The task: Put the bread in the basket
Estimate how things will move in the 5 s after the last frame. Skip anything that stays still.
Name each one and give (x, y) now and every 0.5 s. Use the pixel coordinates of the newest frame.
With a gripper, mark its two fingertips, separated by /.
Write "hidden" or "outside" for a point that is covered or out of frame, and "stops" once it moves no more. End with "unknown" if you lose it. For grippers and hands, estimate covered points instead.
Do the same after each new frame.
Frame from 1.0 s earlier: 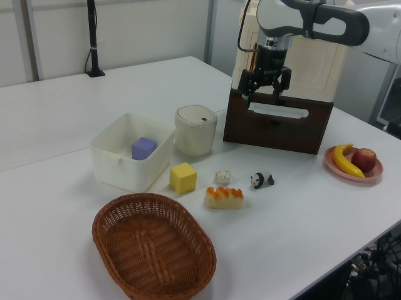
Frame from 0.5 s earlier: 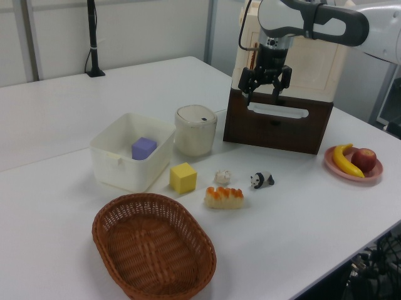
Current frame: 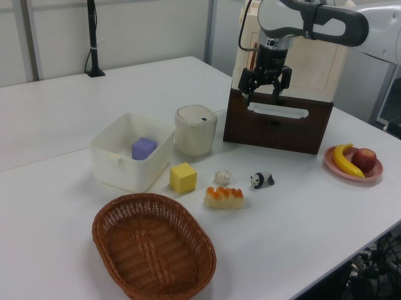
gripper: (273, 102)/(248, 105) (273, 107)/(247, 110) (272, 107)/(248, 111) (273, 107)/(248, 111) (273, 107)/(248, 111) (273, 109)/(250, 114) (271, 116)/(248, 121) (270, 117)/(248, 123) (267, 123)/(247, 130) (246, 148)/(236, 160) (233, 179)/(231, 197)

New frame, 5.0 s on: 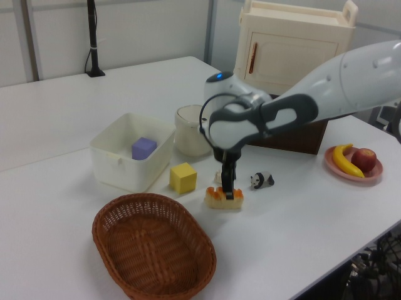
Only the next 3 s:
bread loaf: (224, 198) (223, 197) (215, 163) (169, 189) (167, 221) (163, 226) (162, 227)
gripper: (233, 179)/(231, 197) (228, 193)/(227, 207) (223, 160)/(219, 172) (179, 183)/(168, 195) (169, 203)/(145, 222) (197, 169)/(171, 182) (260, 126)/(233, 133)

